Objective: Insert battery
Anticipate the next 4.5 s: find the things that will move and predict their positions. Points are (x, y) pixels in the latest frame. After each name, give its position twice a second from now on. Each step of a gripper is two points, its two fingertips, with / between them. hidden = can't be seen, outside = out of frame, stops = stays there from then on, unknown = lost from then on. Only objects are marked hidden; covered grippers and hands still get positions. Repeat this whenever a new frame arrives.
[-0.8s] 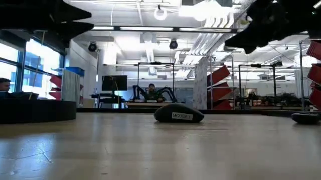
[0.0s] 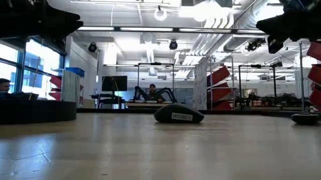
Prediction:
left gripper: (83, 24)/(80, 17) (83, 24)/(81, 21) (83, 33)/(81, 31) (83, 39)/(82, 36) stops
right gripper: (256, 26)/(258, 22) (249, 42)/(251, 39) (247, 48)/(248, 46) stops

